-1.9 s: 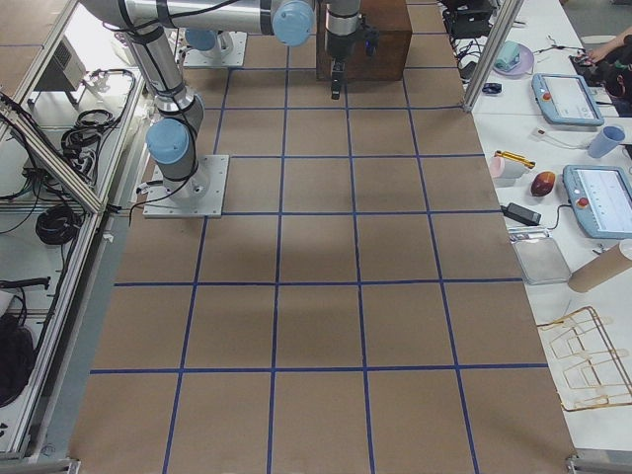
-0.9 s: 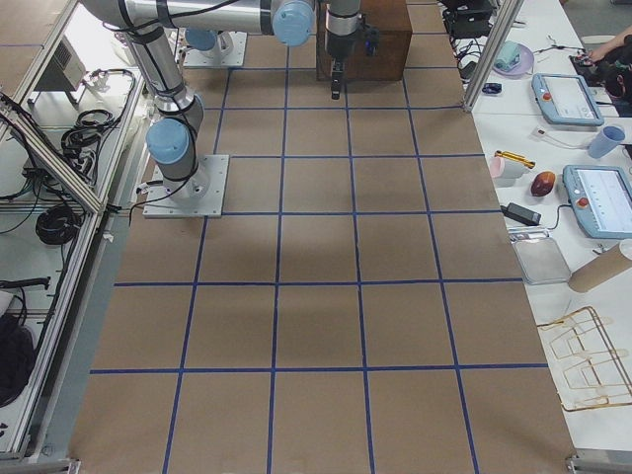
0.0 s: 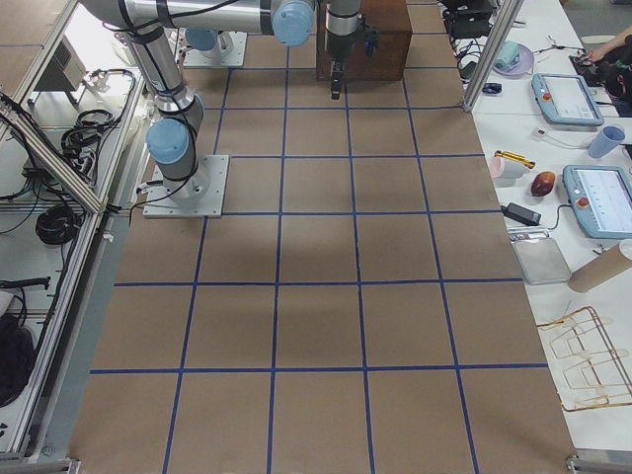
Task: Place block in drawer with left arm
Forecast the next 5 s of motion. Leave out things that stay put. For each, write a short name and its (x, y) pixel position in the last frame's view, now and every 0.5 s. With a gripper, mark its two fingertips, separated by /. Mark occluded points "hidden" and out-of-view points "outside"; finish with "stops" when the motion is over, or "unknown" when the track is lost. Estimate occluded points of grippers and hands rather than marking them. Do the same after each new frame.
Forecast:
robot's left gripper: outside outside outside outside outside outside/(352, 3) (348, 3)/(350, 7) (348, 7)/(350, 11) (348, 6)/(350, 10) (348, 4)/(350, 8) outside/(350, 4)

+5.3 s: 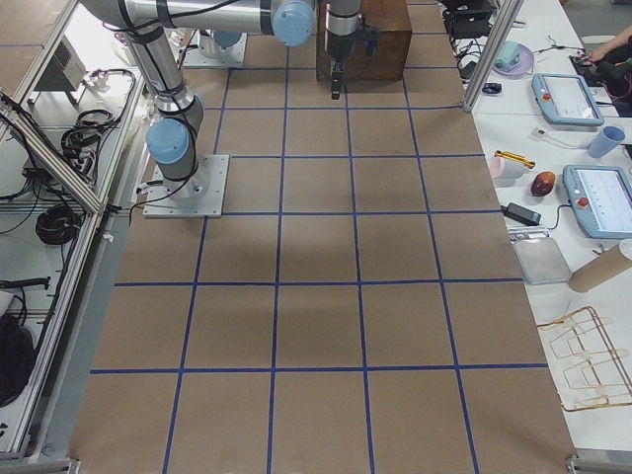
robot's left gripper: outside/(350, 1) outside/(349, 0) outside outside outside outside outside outside outside outside outside

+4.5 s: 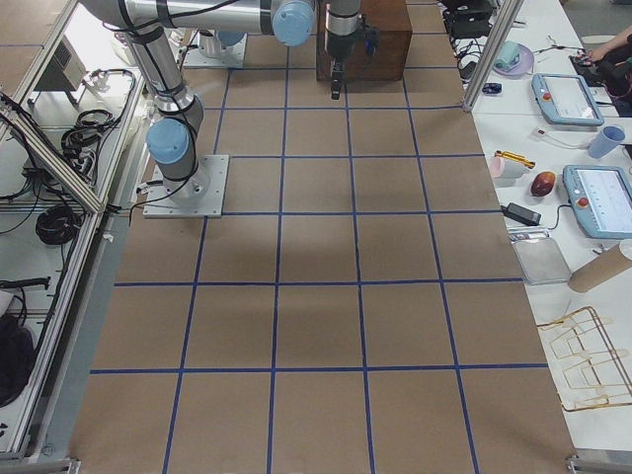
robot's left gripper: outside outside outside outside outside outside outside/(370, 0) outside/(370, 3) outside/(370, 3) outside/(370, 1) outside

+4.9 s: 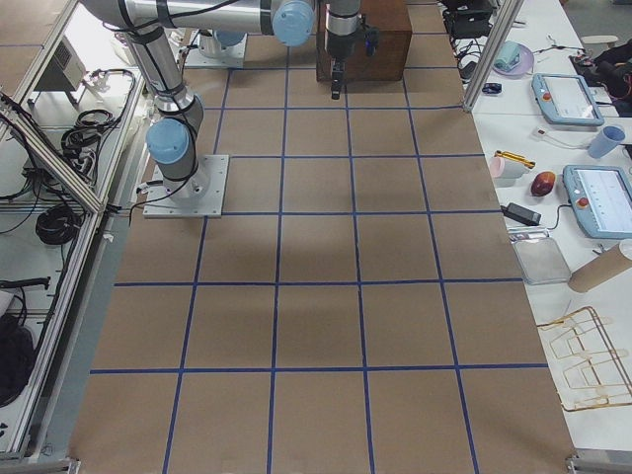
robot's left gripper: outside outside outside outside outside outside outside outside/(348, 1) outside outside outside

